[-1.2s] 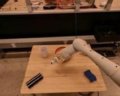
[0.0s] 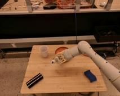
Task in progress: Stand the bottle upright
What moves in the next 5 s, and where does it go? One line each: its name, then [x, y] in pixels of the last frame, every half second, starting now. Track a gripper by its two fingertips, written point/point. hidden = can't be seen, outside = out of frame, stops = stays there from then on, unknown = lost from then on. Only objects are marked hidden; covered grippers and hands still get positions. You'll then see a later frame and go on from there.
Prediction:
clear plastic bottle with white cap: [59, 59] [59, 60] [59, 61] [59, 63] [59, 64] [59, 65] [59, 66] stops
robot's right gripper: [57, 61]/[56, 60] [57, 61]/[57, 60] [57, 62]/[57, 61] [57, 64]/[57, 62] [57, 65]/[57, 64] [57, 66]/[57, 65] stops

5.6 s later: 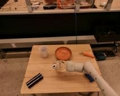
clear plastic bottle with white cap: [59, 66] [59, 67] [58, 67] [57, 68] [57, 68] [56, 69] [56, 69] stops
robot's right gripper: [57, 66]/[57, 65] [57, 67]/[57, 65] [58, 67]/[58, 66] [58, 67]/[58, 66] [57, 67]/[57, 66] [56, 68]/[56, 66] [56, 68]/[56, 67] [56, 69]/[56, 66] [56, 68]/[56, 67] [56, 70]/[56, 66] [57, 69]/[57, 67]

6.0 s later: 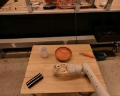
clear plastic bottle with white cap: [56, 70] [56, 70] [56, 70] [57, 71] [57, 72] [57, 72] stops
robot's right gripper: [57, 70]/[57, 68] [57, 70]/[57, 67] [57, 72]/[57, 66] [58, 70]/[58, 69] [58, 70]/[58, 69] [58, 71]/[58, 70] [58, 71]/[58, 70] [57, 72]/[57, 70] [58, 75]/[56, 67] [59, 78]/[57, 65] [59, 78]/[57, 65]

